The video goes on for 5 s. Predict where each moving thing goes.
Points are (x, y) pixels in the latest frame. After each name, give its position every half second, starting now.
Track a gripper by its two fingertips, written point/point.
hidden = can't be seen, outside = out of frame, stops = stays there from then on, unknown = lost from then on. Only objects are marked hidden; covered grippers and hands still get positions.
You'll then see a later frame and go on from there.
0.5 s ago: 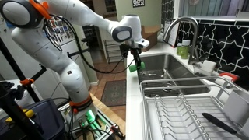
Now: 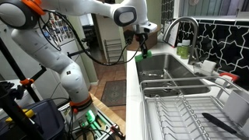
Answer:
green sponge: (144, 56) (146, 50) (148, 44) (148, 44) (148, 44) (148, 44) (148, 44) (148, 42) (149, 40) (149, 42) (147, 46)
gripper: (145, 58)/(144, 56) (148, 48)/(148, 47) (150, 46)/(149, 45) (149, 46)/(149, 45) (149, 46)/(149, 45) (149, 46)/(149, 45) (149, 46)/(149, 45) (150, 45)/(149, 44) (151, 42)/(150, 41) (151, 43)/(151, 43) (147, 51)/(147, 50)

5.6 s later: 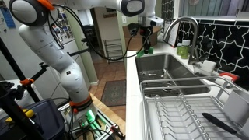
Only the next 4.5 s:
green sponge: (145, 52) (141, 57) (136, 63) (133, 68) (132, 70) (132, 72) stops
gripper: (146, 54)/(146, 53) (142, 58)/(142, 57) (137, 66)/(137, 65) (132, 70)/(132, 70) (131, 73)/(131, 72) (133, 74)/(132, 69) (133, 73)/(133, 67) (133, 58)/(131, 54) (131, 40)/(130, 38) (132, 41)/(131, 39)

